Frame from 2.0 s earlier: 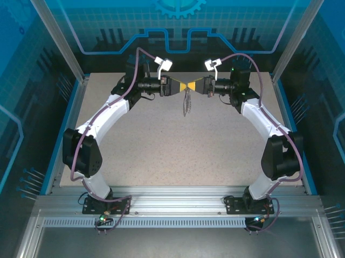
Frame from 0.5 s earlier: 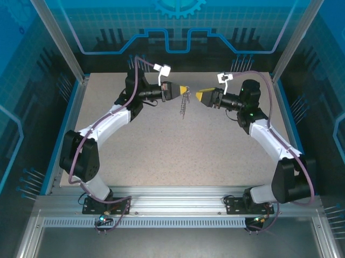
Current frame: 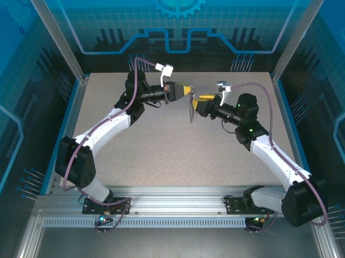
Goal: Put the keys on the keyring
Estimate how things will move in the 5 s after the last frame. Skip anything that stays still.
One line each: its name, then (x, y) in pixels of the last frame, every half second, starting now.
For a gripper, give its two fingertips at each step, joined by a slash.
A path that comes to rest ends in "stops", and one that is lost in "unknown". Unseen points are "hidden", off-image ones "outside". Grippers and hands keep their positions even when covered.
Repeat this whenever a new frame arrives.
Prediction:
grey keyring holder with metal rings: (192, 108) (192, 108) (188, 105) (185, 106) (176, 103) (175, 102) (173, 101) (175, 101) (184, 103) (188, 98) (191, 98)
key with purple tag: (194, 97) (195, 98) (195, 97) (194, 96) (189, 97) (188, 97) (186, 96) (187, 95) (191, 92) stops
robot's left gripper: (190, 89)/(190, 89) (191, 90)/(191, 91) (191, 91)/(191, 91) (191, 89)/(191, 89) (190, 87)/(191, 87) (189, 87)/(189, 87) (188, 85)/(188, 85) (189, 85)/(189, 85) (188, 83)/(188, 83) stops
robot's right gripper: (194, 101)/(200, 98) (194, 101)/(200, 98) (192, 101)/(197, 98) (191, 102)/(192, 102) (186, 103)/(186, 103) (183, 103)/(184, 103) (181, 101)/(182, 101) (181, 104)/(185, 102) (199, 99)/(204, 96) (195, 84)/(199, 82) (192, 82)/(195, 80)

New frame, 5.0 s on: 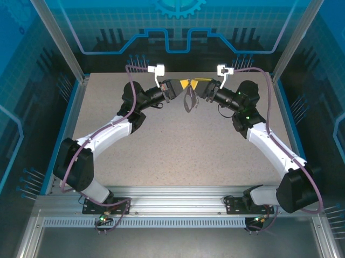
grey keyring holder with metal rings: (191, 98) (191, 100) (191, 97) (193, 98) (190, 105) (189, 106) (189, 106) (189, 104) (190, 102) (192, 103) (193, 102)
robot's left gripper: (187, 82)/(187, 82) (187, 82)/(188, 82) (185, 82)/(188, 83) (180, 78)/(185, 82) (184, 85)/(186, 88) (186, 85)/(188, 88) (189, 87)/(190, 88) (190, 86)/(190, 86) (191, 87)/(191, 87) (191, 84)/(192, 85) (192, 84)/(192, 84)
robot's right gripper: (192, 82)/(195, 80) (190, 81)/(191, 81) (192, 79)/(192, 79) (193, 80)/(194, 80) (192, 86)/(192, 86) (192, 87)/(192, 87) (191, 87)/(191, 87) (191, 86)/(192, 85) (200, 97)/(203, 95) (193, 101)/(199, 98) (195, 99)/(204, 95)

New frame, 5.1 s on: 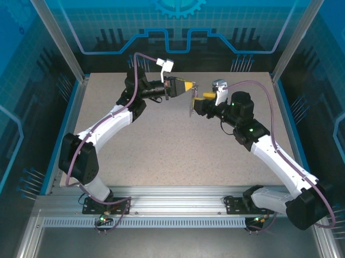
robot's right gripper: (194, 99)/(204, 95) (192, 98)/(202, 93) (195, 96)/(205, 92) (196, 100)/(207, 94) (195, 99)/(206, 94) (194, 94)/(204, 89) (197, 93)/(198, 93) (200, 94)/(200, 94) stops

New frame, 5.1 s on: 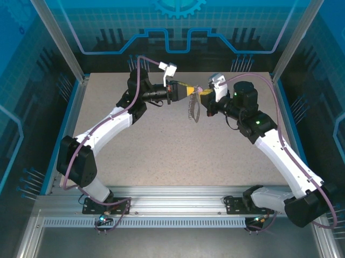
grey keyring holder with metal rings: (195, 107) (195, 106) (195, 106) (191, 102) (187, 97) (184, 101) (188, 114) (189, 117) (190, 120) stops
key with purple tag: (199, 90) (199, 89) (199, 89) (197, 87) (194, 87) (193, 97) (200, 113) (199, 126) (198, 138) stops
robot's left gripper: (193, 89)/(193, 89) (193, 90)/(193, 90) (193, 89)/(193, 89) (182, 89)/(188, 93) (167, 89)/(175, 91) (164, 93)/(172, 95) (162, 99)/(171, 100) (160, 101)/(170, 102) (136, 97)/(153, 99) (109, 115)/(129, 115) (113, 125)/(131, 125)
robot's right gripper: (200, 94)/(200, 94) (198, 95)/(199, 94) (200, 92)/(201, 92) (201, 93)/(201, 93) (191, 84)/(191, 84) (190, 106)/(191, 106) (198, 129)/(198, 129) (196, 134)/(210, 133) (219, 115)/(238, 117) (228, 116)/(248, 118) (225, 124)/(244, 123)

